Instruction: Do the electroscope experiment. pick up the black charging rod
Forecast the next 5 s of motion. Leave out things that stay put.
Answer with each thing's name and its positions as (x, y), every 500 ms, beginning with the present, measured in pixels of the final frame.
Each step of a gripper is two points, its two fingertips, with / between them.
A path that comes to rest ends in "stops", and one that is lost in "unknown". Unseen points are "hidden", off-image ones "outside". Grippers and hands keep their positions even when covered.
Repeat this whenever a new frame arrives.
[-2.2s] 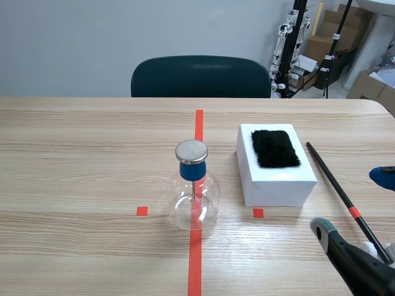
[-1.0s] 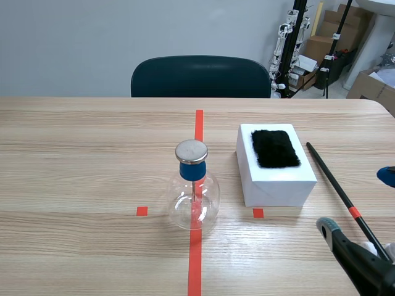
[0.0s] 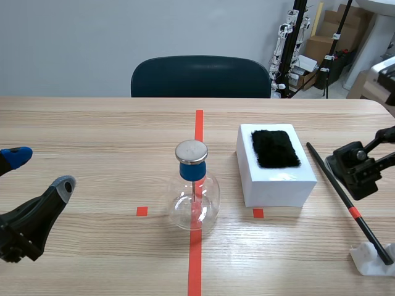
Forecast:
robot's left gripper: (31, 156)/(69, 180) (48, 171)/(80, 203) (59, 181)/(83, 222) (68, 190)/(88, 234) (80, 201)/(101, 247) stops
robot's right gripper: (330, 167)/(383, 143) (331, 204)/(380, 194) (340, 216)/(390, 212) (333, 211)/(385, 205) (329, 210)/(381, 208) (330, 202)/(382, 203) (327, 208)/(378, 208) (331, 221)/(384, 220) (330, 221)/(382, 220) (323, 220)/(374, 220) (319, 217)/(369, 218)

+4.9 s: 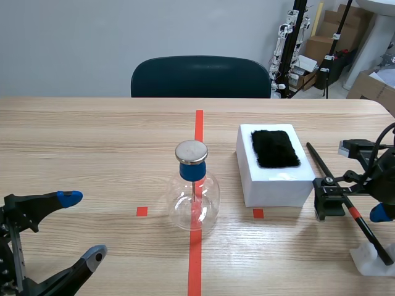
black charging rod with red band: (349, 203) (349, 203) (349, 203) (349, 203) (347, 203) (346, 203) (347, 202) (348, 201) (354, 186) (364, 161) (374, 135)
robot's right gripper: (319, 217)/(369, 218) (323, 217)/(366, 218) (335, 217)/(364, 217) (339, 213)/(356, 213) (341, 216)/(359, 216) (347, 216)/(353, 216) (346, 214)/(352, 214) (348, 211)/(354, 211) (372, 221)/(378, 220) outside outside

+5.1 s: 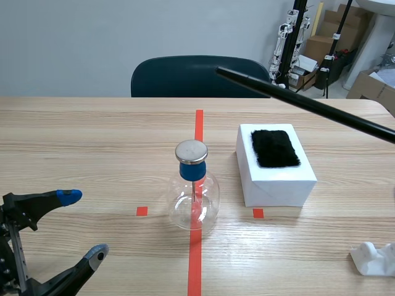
black charging rod with red band: (376, 130) (375, 168) (375, 209) (362, 225) (338, 210) (336, 182) (344, 169) (348, 164) stops
robot's right gripper: outside outside outside outside (388, 235)/outside (390, 187)/outside outside stops

